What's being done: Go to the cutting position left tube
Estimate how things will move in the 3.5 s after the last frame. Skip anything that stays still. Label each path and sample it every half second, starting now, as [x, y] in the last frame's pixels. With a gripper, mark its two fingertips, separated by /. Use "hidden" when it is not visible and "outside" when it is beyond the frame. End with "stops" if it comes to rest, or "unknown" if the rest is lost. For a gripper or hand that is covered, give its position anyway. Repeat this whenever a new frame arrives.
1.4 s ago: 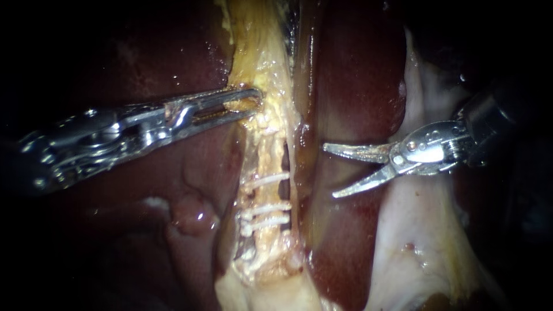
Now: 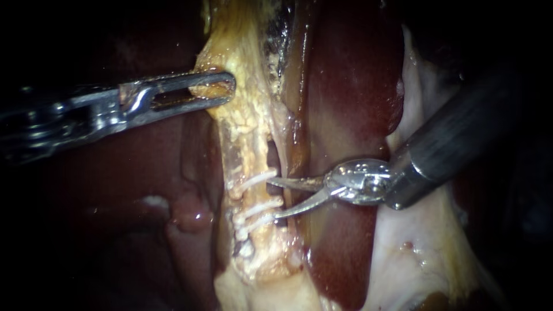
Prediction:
yellowish tissue tube with white clips: [249, 183] [248, 185] [245, 186] [243, 187] [240, 188] [237, 188] stops
right gripper (scissors): [269, 181]/[274, 217] [262, 185]/[264, 220] [251, 190]/[248, 223] [238, 196]/[233, 227] [221, 206]/[224, 239] [202, 209]/[214, 240] [195, 206]/[208, 233] [195, 206]/[206, 231]

